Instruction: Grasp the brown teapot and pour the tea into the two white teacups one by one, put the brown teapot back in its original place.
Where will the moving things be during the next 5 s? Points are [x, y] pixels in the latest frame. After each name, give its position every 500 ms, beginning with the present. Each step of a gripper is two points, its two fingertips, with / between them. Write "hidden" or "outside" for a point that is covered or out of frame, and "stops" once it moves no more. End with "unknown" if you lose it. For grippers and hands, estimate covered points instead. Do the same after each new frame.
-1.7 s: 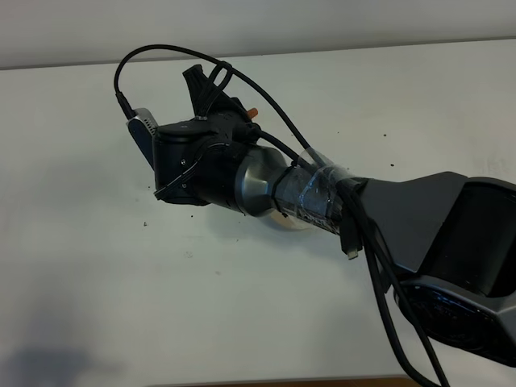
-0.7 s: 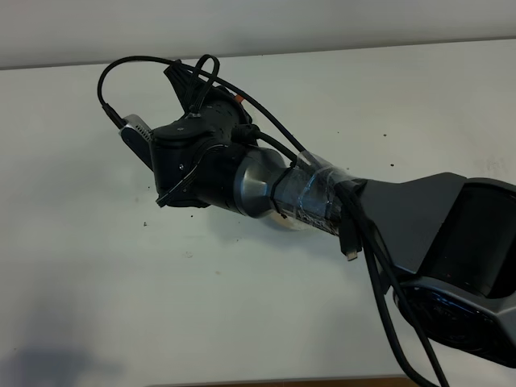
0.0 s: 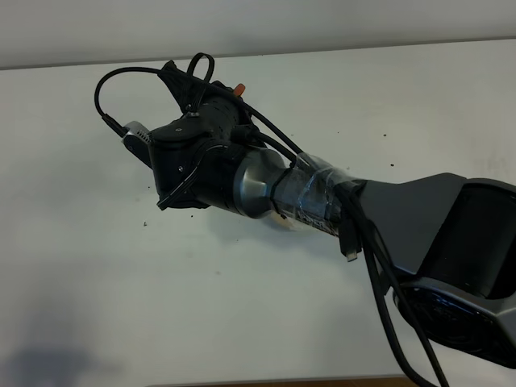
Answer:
brown teapot: [218, 129] [215, 126] [214, 124] [212, 123] [210, 123] [208, 123] [207, 127] [206, 141] [204, 158] [202, 171] [209, 149]
black robot gripper: [239, 102]/[230, 94] [235, 97]/[226, 91] [233, 93]/[224, 87] [231, 91]/[221, 86] [227, 90]/[218, 85] [223, 90]/[213, 85] [224, 97]/[215, 92] [230, 121]/[224, 113] [237, 151]/[237, 141] [240, 180]/[244, 171] [245, 163]/[252, 155]

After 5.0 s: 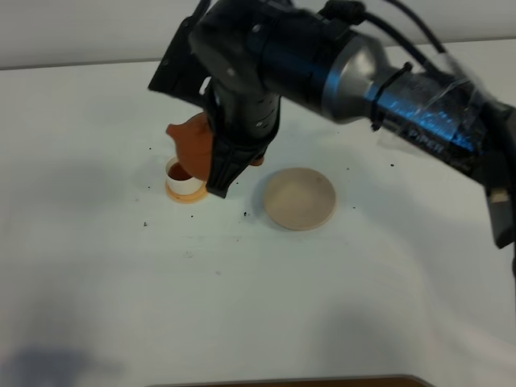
brown teapot: [210, 148] [238, 147] [276, 162] [295, 173] [296, 180] [297, 188] stops
black robot gripper: [246, 162]/[252, 154] [274, 165]/[281, 156] [306, 184]/[314, 176] [321, 198]/[329, 190] [320, 205]/[328, 197] [319, 212]/[328, 203] [323, 219]/[338, 206] [353, 246]/[373, 230] [415, 286]/[436, 269] outside outside

